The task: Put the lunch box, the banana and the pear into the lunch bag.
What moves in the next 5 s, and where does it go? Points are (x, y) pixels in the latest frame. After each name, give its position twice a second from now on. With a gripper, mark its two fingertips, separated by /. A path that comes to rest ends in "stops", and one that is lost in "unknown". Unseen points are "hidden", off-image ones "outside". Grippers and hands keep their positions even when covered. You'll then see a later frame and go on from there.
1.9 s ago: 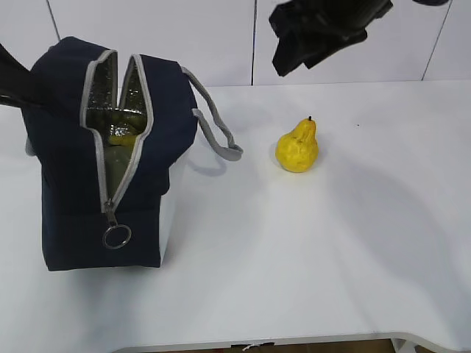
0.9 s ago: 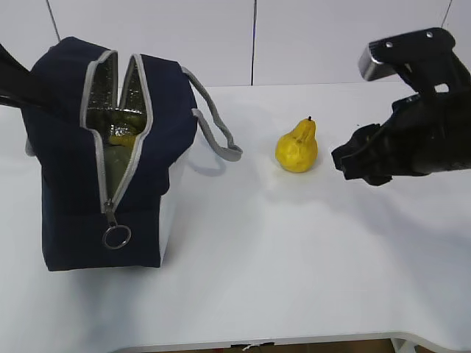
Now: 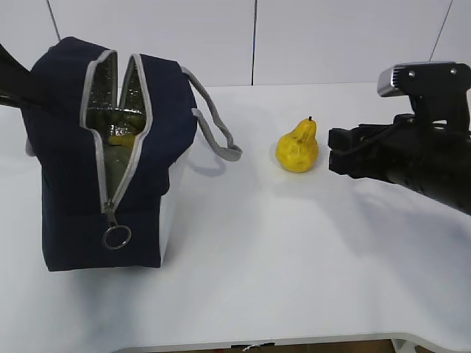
robot's right gripper: (332, 142)/(360, 136) (322, 131)/(350, 126) (304, 125)/(336, 119) (304, 135)/(340, 133) (298, 115)/(332, 118) (292, 127)/(325, 130) (286, 131)/(318, 134) (288, 129)/(315, 131) (294, 129)/(309, 130) stops

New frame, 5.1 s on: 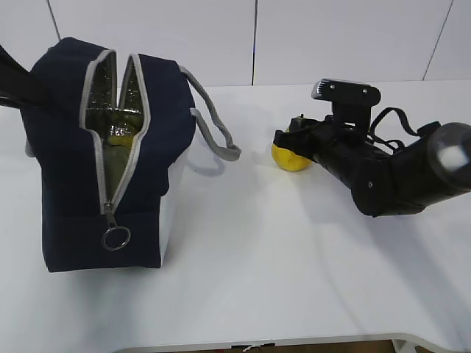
yellow pear: (292, 146) (293, 146) (296, 124) (255, 85) (215, 46) (162, 33) (130, 53) (123, 79) (117, 101) (118, 92) (103, 142)
robot's right gripper: (295, 129)/(309, 129) (297, 129)/(307, 129) (299, 106)/(310, 105) (300, 38)/(312, 35) outside outside (130, 21)/(142, 10) (124, 53)/(135, 42) (113, 79)/(123, 69) (120, 68)/(131, 60) (116, 66)/(135, 53)

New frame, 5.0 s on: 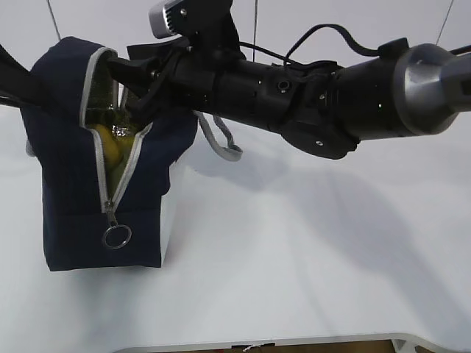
yellow pear: (102, 146) (112, 154) (113, 154) (113, 154) (113, 154) (113, 154) (113, 154) (113, 154) (113, 154) (121, 151) (171, 139)
navy lunch bag: (107, 153) (107, 153) (107, 153) (107, 153) (107, 153) (107, 153) (107, 153) (107, 153) (108, 152) (115, 148) (165, 135)
robot's left gripper: (43, 98)/(44, 98) (43, 99)/(44, 98) (43, 99)/(44, 98) (43, 98)/(44, 97) (43, 97)/(44, 96) (43, 96)/(44, 95) (43, 96)/(44, 95) (43, 95)/(44, 95) (43, 95)/(44, 94) (43, 91)/(44, 91) (113, 87)/(114, 86)
robot's right gripper: (116, 66)/(135, 54) (131, 47)/(150, 34) (188, 30)/(211, 26) (218, 27)/(243, 29) (208, 33)/(233, 38) (199, 62)/(222, 68) (179, 89)/(200, 94) (177, 76)/(198, 82) (175, 87)/(187, 91) (181, 86)/(182, 87) (215, 59)/(216, 59)

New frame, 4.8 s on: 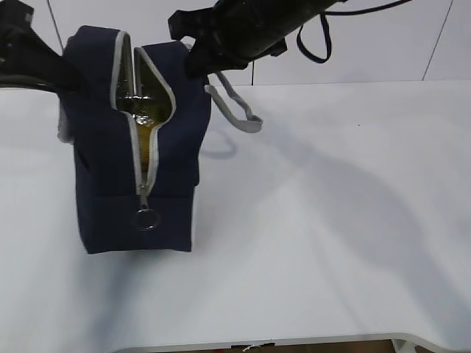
yellow pear: (143, 143) (214, 131) (258, 122) (258, 124) (258, 124) (262, 120) (260, 123) hidden hidden hidden hidden
navy lunch bag: (136, 139) (209, 130) (255, 123) (260, 127) (263, 128) (267, 132) stops
yellow banana: hidden (227, 115) (266, 107) (272, 108) (275, 109) hidden hidden hidden hidden hidden hidden
robot's left gripper: (75, 82)/(76, 82) (151, 83)/(153, 83) (195, 80)/(196, 80) (218, 90)/(220, 90) (220, 95)/(221, 94) (218, 90)/(219, 90) (218, 91)/(219, 91) (209, 95)/(231, 93) (207, 81)/(237, 77) (212, 92)/(241, 92) (201, 111)/(228, 117)
robot's right gripper: (191, 69)/(192, 69) (260, 51)/(261, 50) (304, 42)/(305, 41) (313, 54)/(314, 54) (310, 50)/(312, 50) (304, 47)/(316, 46) (307, 29)/(332, 27) (306, 52)/(328, 43) (306, 90)/(326, 79) (322, 75)/(342, 64) (346, 107)/(366, 93)

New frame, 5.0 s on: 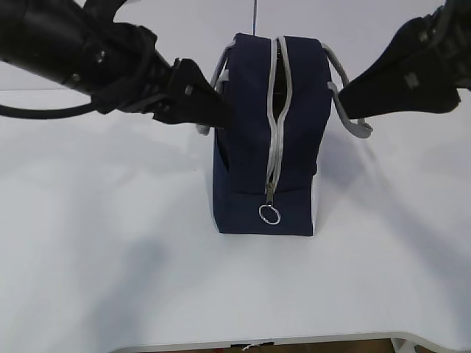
robot's left gripper: (201, 111)/(228, 117) (214, 100)/(242, 100) (216, 110)/(239, 109) (232, 116)/(233, 116) (235, 118)/(236, 118) (238, 119)/(238, 119) (240, 117)/(240, 116) stops
robot's right gripper: (346, 107)/(366, 93) (347, 102)/(367, 88) (346, 102)/(366, 88) (343, 102)/(363, 88) (324, 209)/(339, 186) (317, 240)/(331, 212) (311, 246)/(323, 219) (283, 250)/(291, 225) (290, 243)/(299, 220) (279, 235)/(289, 215) (275, 232)/(286, 213)

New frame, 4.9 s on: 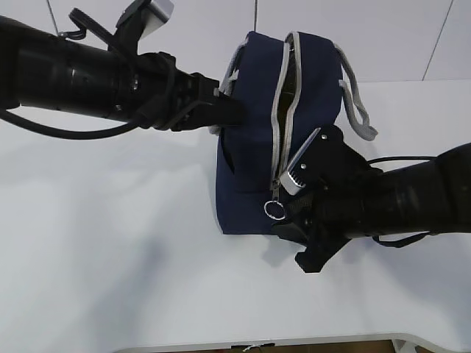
robot's right gripper: (276, 235)/(287, 215) (258, 234)/(268, 215) (260, 228)/(266, 218) (269, 216)/(270, 215) (273, 201)/(274, 200) (278, 198)/(279, 197) (280, 185)/(281, 185) (291, 191)/(292, 190) (285, 171)/(286, 170) (298, 136)/(299, 135) (292, 111)/(293, 111)

